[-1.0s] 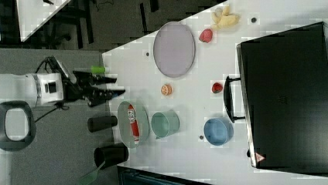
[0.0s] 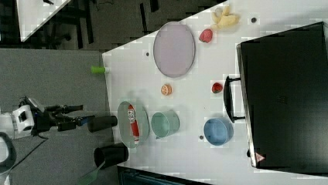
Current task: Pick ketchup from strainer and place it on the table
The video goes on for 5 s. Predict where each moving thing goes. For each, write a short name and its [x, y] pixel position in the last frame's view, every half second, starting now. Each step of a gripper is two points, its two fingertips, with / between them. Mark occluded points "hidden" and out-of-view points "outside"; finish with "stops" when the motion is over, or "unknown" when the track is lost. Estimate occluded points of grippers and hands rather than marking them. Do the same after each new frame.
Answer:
red ketchup bottle: [133, 123] [133, 123] [133, 123] [133, 123] [134, 123] [134, 123] [124, 117] [113, 111] [110, 105] [146, 100] [182, 95]
black robot gripper: [83, 107]/[94, 118] [96, 113]/[107, 121] [109, 119]/[119, 124] [123, 124]/[131, 127] [131, 125]/[138, 126] [132, 122]/[139, 123] [123, 117]/[130, 118] [113, 111]/[122, 113] [111, 106]/[120, 109] [144, 101]/[154, 108] [178, 95]/[187, 106]

